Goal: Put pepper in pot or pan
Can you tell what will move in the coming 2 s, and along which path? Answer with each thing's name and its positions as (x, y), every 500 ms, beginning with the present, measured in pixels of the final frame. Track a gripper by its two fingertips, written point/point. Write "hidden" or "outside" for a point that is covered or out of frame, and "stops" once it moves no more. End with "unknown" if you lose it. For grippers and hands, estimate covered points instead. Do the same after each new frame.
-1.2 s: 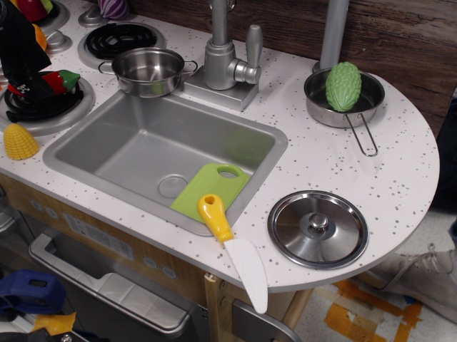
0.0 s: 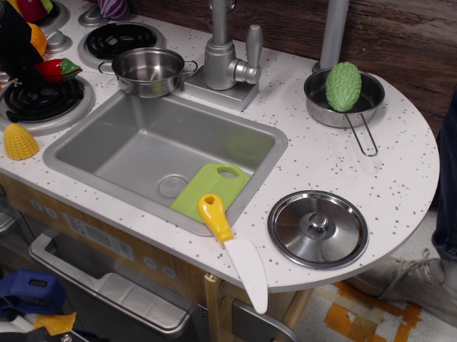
red chili pepper: (47, 71) (60, 58) (77, 48) (102, 42) (126, 36)
black robot gripper: (40, 86)/(30, 68) (52, 76)/(42, 56) (68, 67)/(60, 46) (91, 61)/(85, 40) (114, 55)/(109, 34)

